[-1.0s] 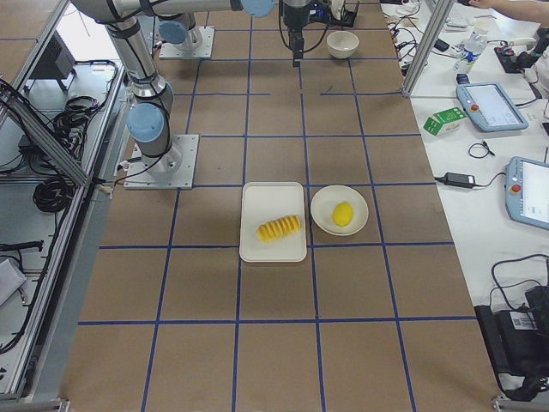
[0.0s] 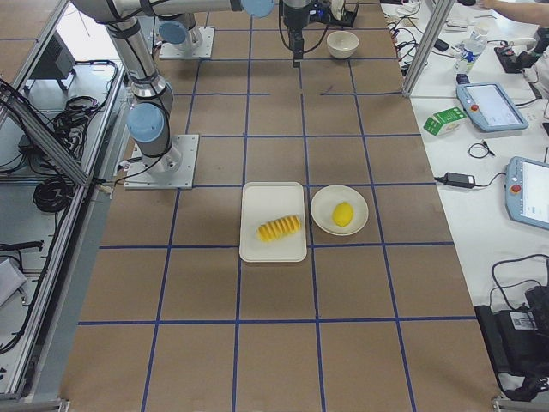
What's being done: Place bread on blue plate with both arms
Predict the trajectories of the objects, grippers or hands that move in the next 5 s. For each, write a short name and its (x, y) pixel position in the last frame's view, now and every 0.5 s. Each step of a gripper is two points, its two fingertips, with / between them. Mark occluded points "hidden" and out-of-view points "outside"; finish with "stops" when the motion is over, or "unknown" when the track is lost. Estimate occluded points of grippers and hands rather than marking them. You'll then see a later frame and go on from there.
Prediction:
blue plate: hidden hidden hidden hidden hidden hidden (302, 3) (301, 2) (300, 5) (303, 39) (307, 74)
left gripper: (296, 67)/(296, 62) (296, 73)/(296, 68) (295, 80)/(296, 75) (294, 90)/(295, 85) (291, 139)/(290, 132) (288, 189)/(285, 180) (286, 237)/(280, 226) (285, 240)/(280, 227) (285, 242)/(280, 228) (284, 236)/(281, 224) (284, 230)/(281, 221)

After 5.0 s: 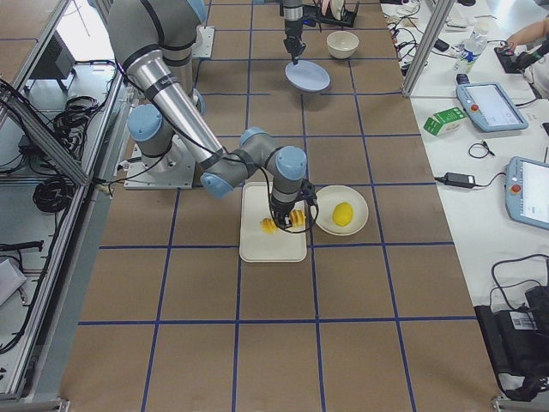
ridged yellow bread: (282, 221) (291, 194) (299, 166) (302, 137) (299, 106) (298, 89) (299, 92) stops
blue plate: (307, 76) hidden hidden hidden hidden (299, 89) stops
left gripper: (284, 229)/(281, 221) (291, 200)/(289, 192) (298, 171)/(296, 164) (300, 141)/(298, 134) (297, 110)/(296, 104) (298, 91)/(297, 84) (304, 89)/(303, 82) (308, 86)/(308, 78) (306, 75)/(306, 68) (305, 64)/(304, 58) (305, 77)/(304, 70)

